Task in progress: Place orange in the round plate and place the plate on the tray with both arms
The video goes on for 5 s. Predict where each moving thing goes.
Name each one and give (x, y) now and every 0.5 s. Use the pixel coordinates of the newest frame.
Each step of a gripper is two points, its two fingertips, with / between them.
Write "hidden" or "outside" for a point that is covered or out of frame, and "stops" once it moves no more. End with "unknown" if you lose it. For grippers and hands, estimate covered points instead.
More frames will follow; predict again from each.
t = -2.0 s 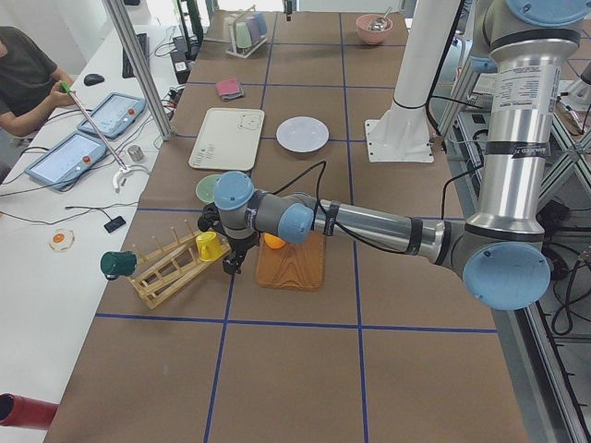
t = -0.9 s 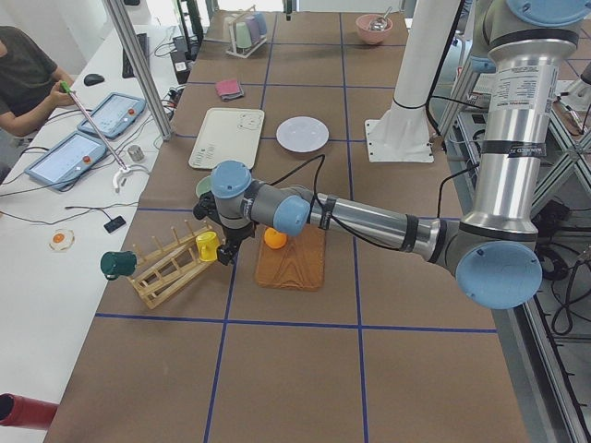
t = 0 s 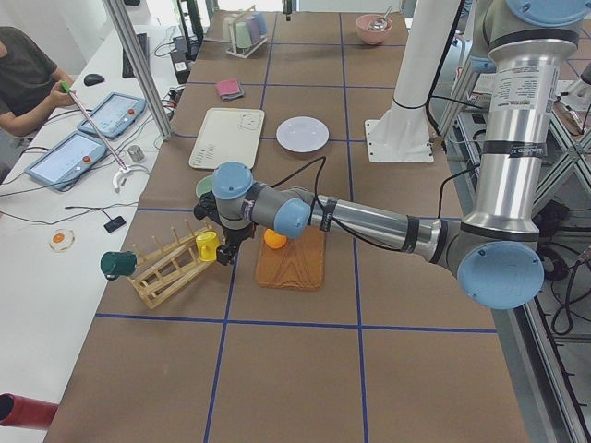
robot's left gripper: (231, 262)/(250, 238) (231, 261)/(250, 238) (230, 260)/(249, 237) (230, 261)/(249, 237) (231, 263)/(250, 240) (232, 260)/(251, 237) (243, 246)/(261, 227) (257, 240)/(274, 222) (266, 242)/(282, 224) (269, 247)/(286, 230) (269, 249)/(285, 232)
robot's right gripper: (289, 22)/(286, 15) (290, 23)/(287, 17) (290, 23)/(286, 17) (289, 23)/(285, 17) (288, 25)/(284, 19) (285, 31)/(281, 25) (285, 33)/(281, 27) stops

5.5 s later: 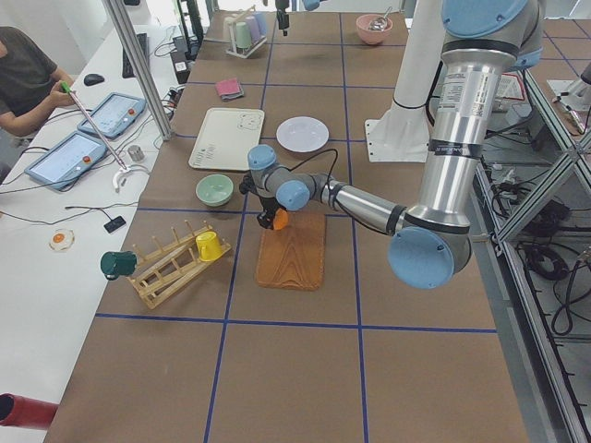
orange: (278, 219) (284, 156) (295, 137) (305, 127) (305, 130) stops
robot's left gripper: (271, 228)/(283, 215) (279, 165)/(284, 150) (296, 134)/(299, 122) (304, 136)/(307, 126) (304, 139)/(307, 129) (300, 143)/(303, 130) (292, 135)/(296, 121) (279, 143)/(286, 126) (268, 149)/(276, 131) (261, 153)/(268, 135) (249, 158)/(258, 140)
robot's right gripper: (287, 37)/(282, 31) (286, 37)/(282, 32) (286, 38)/(282, 32) (286, 38)/(281, 33) (286, 39)/(282, 33) (286, 39)/(282, 33) (287, 40)/(282, 35) (291, 55)/(288, 50) (291, 77)/(290, 72) (285, 93)/(290, 91) (294, 98)/(300, 101)

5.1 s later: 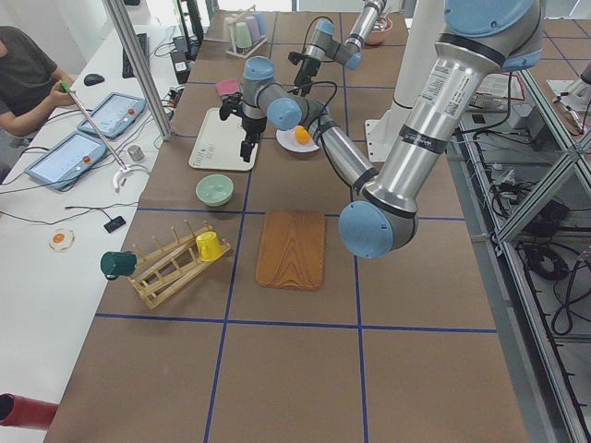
round white plate: (302, 134) (302, 134) (302, 134) (302, 134) (301, 133) (300, 131) (297, 129) (290, 127) (273, 128) (255, 129) (238, 129)
robot's left gripper: (246, 163)/(256, 145) (230, 199)/(246, 181) (227, 205)/(243, 187) (227, 204)/(243, 185) stops
robot's right gripper: (296, 99)/(303, 103) (309, 107)/(312, 111) (312, 115)/(315, 119) (311, 118)/(314, 123) (310, 121)/(311, 122) (308, 118)/(309, 120) (309, 119)/(309, 119) (301, 113)/(302, 114) (277, 103)/(277, 103) (253, 108)/(254, 109) (248, 116)/(249, 116)

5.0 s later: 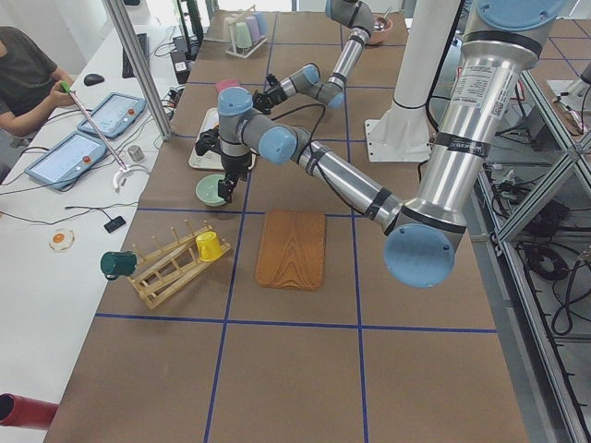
robot's left gripper: (228, 201)/(243, 182) (228, 200)/(242, 181) (228, 200)/(242, 180) (228, 199)/(242, 180) (228, 197)/(242, 178) (228, 198)/(244, 179) (231, 208)/(251, 191) (228, 219)/(250, 202) (227, 237)/(248, 217) (231, 269)/(251, 244) (232, 277)/(252, 250)
robot's right gripper: (248, 115)/(249, 116) (248, 119)/(249, 120) (247, 119)/(250, 123) (246, 106)/(256, 117) (267, 79)/(275, 88) (278, 45)/(279, 47) (292, 29)/(286, 25) (293, 25)/(285, 17) (290, 13)/(281, 6) (288, 9)/(280, 3) (294, 7)/(286, 1)

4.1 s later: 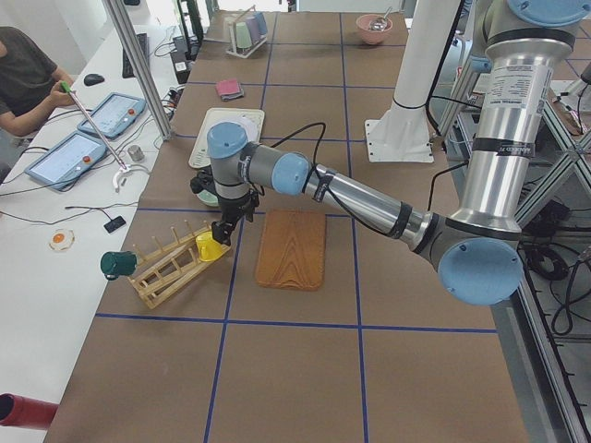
robot's left gripper: (228, 243)/(249, 222) (233, 275)/(252, 249) (232, 277)/(251, 250) (230, 276)/(250, 250) (228, 274)/(248, 248) (223, 278)/(244, 253) (218, 275)/(241, 250) (217, 271)/(240, 247) (222, 269)/(245, 245) stops

